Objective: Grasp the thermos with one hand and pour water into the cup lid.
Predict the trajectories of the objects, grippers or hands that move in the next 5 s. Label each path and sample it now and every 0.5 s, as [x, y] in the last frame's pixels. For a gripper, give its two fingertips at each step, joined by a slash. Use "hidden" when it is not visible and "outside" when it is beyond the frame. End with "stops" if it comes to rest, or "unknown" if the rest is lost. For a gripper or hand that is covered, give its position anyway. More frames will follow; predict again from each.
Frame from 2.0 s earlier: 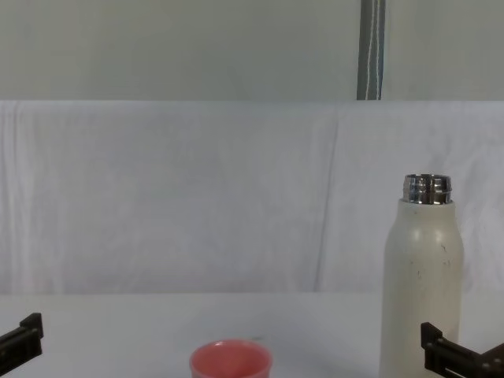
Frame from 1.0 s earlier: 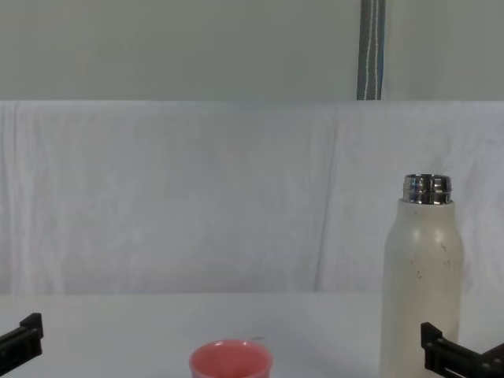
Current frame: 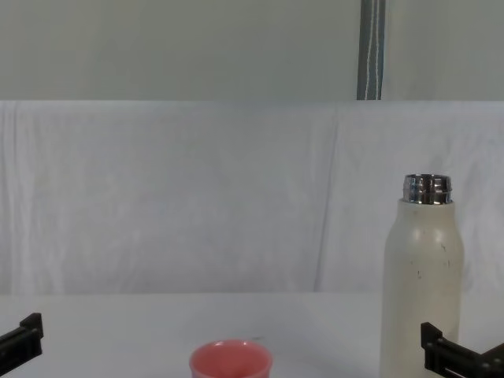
robot's right gripper: [423, 323]/outside [423, 323]/outside [423, 323]/outside [424, 320]/outside [418, 310]/[495, 308] [415, 310]/[490, 308] [410, 313]/[482, 306] [399, 313]/[468, 305] [388, 316]/[455, 309] [383, 315]/[448, 309] [381, 309]/[446, 303]

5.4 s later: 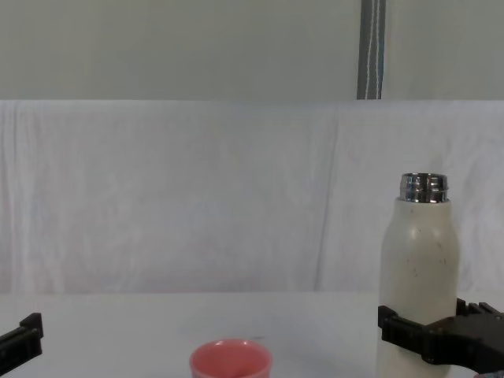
cream thermos with steel neck: [418, 298] [417, 298] [417, 298] [417, 298] [417, 298] [406, 282] [432, 251] [453, 225] [445, 223] [417, 232] [393, 251]
robot's right gripper: [379, 307]/[443, 300] [376, 309]/[440, 303] [377, 309]/[438, 304] [377, 310]/[438, 304] [377, 309]/[438, 304] [368, 292]/[429, 283] [393, 266]/[455, 248] [422, 246]/[483, 215] [414, 253]/[473, 210] [388, 272]/[442, 219] [376, 291]/[422, 228]

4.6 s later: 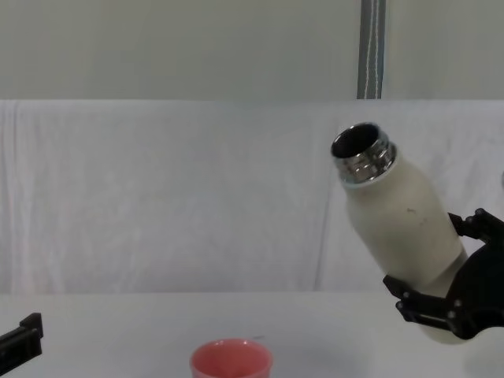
cream thermos with steel neck: [411, 235] [389, 255] [382, 269] [375, 284] [366, 284] [354, 283] [342, 280] [333, 276] [337, 269] [341, 266] [345, 266]
robot's right gripper: [385, 274]/[437, 219] [374, 297]/[419, 232] [371, 311]/[411, 243] [369, 321]/[402, 250] [362, 320]/[391, 249] [352, 317]/[377, 246] [342, 312]/[364, 242] [332, 307]/[352, 237] [340, 297]/[358, 228] [344, 294]/[360, 226] [348, 294]/[364, 225]

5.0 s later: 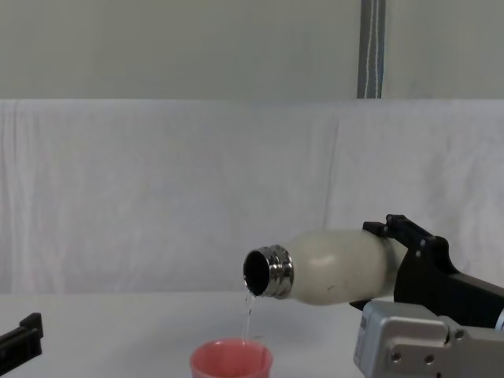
robot's right gripper: [348, 294]/[364, 225] [351, 294]/[366, 226] [351, 294]/[366, 225] [351, 293]/[366, 225] [350, 293]/[365, 225] [350, 293]/[365, 225] [350, 294]/[364, 226] [350, 296]/[364, 228] [352, 302]/[365, 234] [347, 306]/[362, 236] [334, 297]/[357, 225]

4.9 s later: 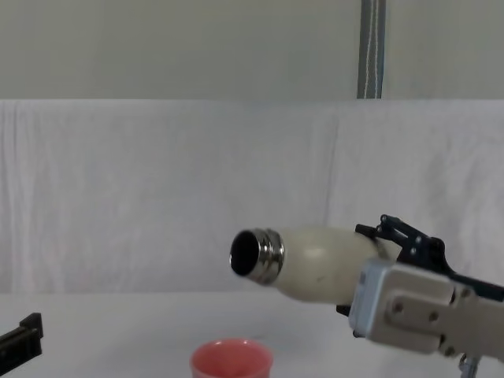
cream thermos with steel neck: [335, 267] [352, 248] [368, 228] [391, 218] [414, 216] [429, 221] [435, 234] [451, 251] [456, 259] [461, 268] [461, 269]
robot's right gripper: [337, 302]/[357, 230] [334, 282]/[366, 213] [350, 268]/[394, 207] [366, 253]/[419, 204] [381, 242]/[439, 207] [392, 241]/[453, 218] [396, 250]/[457, 233] [410, 264]/[473, 251] [424, 285]/[488, 273] [423, 282]/[486, 273] [421, 279]/[484, 270]

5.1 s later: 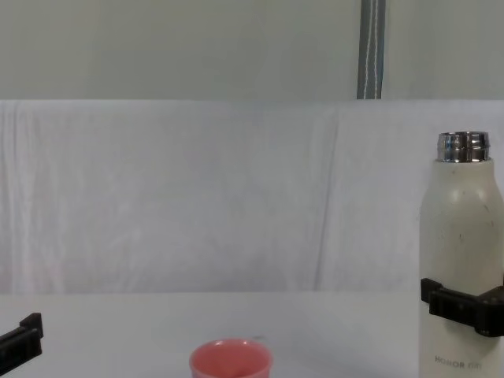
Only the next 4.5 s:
cream thermos with steel neck: [461, 269] [459, 272] [451, 276] [439, 282] [436, 289] [434, 296] stops
robot's right gripper: [422, 279]/[484, 270] [420, 283]/[482, 274] [412, 286]/[473, 278] [400, 291]/[460, 286] [392, 297]/[452, 291] [394, 310]/[453, 303] stops

